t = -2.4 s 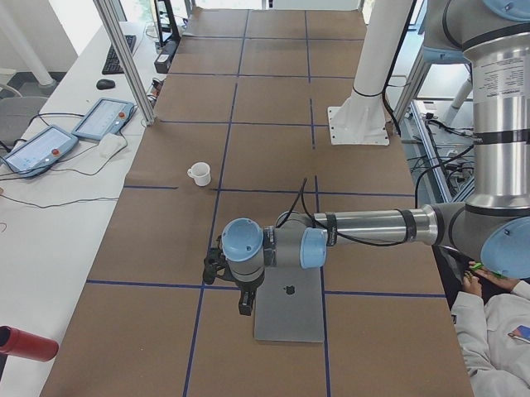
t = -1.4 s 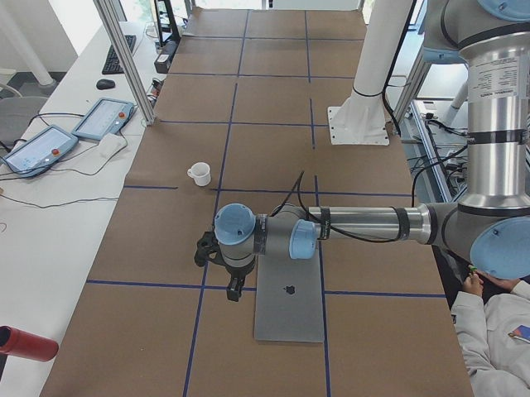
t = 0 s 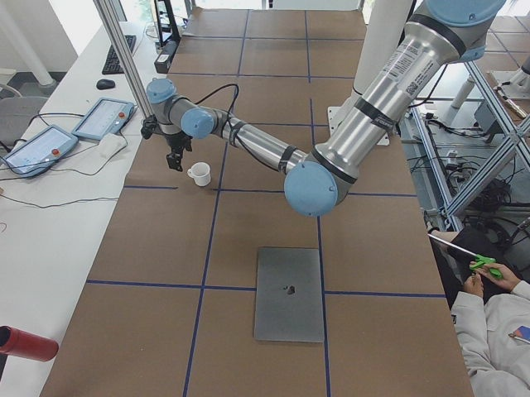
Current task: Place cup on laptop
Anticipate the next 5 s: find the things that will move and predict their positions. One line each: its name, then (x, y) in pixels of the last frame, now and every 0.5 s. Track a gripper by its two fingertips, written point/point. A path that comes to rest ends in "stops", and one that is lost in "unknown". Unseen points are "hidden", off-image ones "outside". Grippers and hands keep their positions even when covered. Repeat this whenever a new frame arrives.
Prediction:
white cup: (200, 174) (200, 174) (200, 174) (202, 173) (205, 172) (207, 174) (209, 177) (215, 187) (252, 232) (276, 267) (282, 284)
robot gripper: (176, 170)/(179, 166) (174, 168)/(176, 164) (181, 177)/(184, 172) (188, 178)/(189, 174) (193, 175)/(194, 173) (194, 178)/(195, 175) (195, 180)/(196, 177) (200, 190)/(200, 187) (233, 237)/(234, 234) (256, 275)/(257, 272) (264, 296)/(265, 293)

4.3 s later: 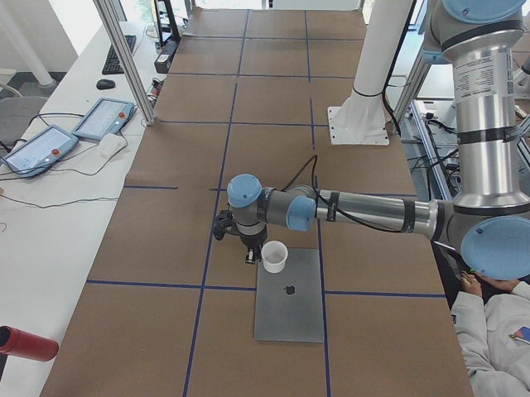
white cup: (273, 256) (280, 280) (284, 285) (288, 285) stops
robot gripper: (252, 263)/(253, 260) (262, 292)/(263, 289) (266, 297)/(267, 294) (269, 298)/(270, 295) (271, 299)/(272, 294) (264, 302)/(265, 295) (252, 313)/(254, 305) (246, 318)/(247, 311) stops

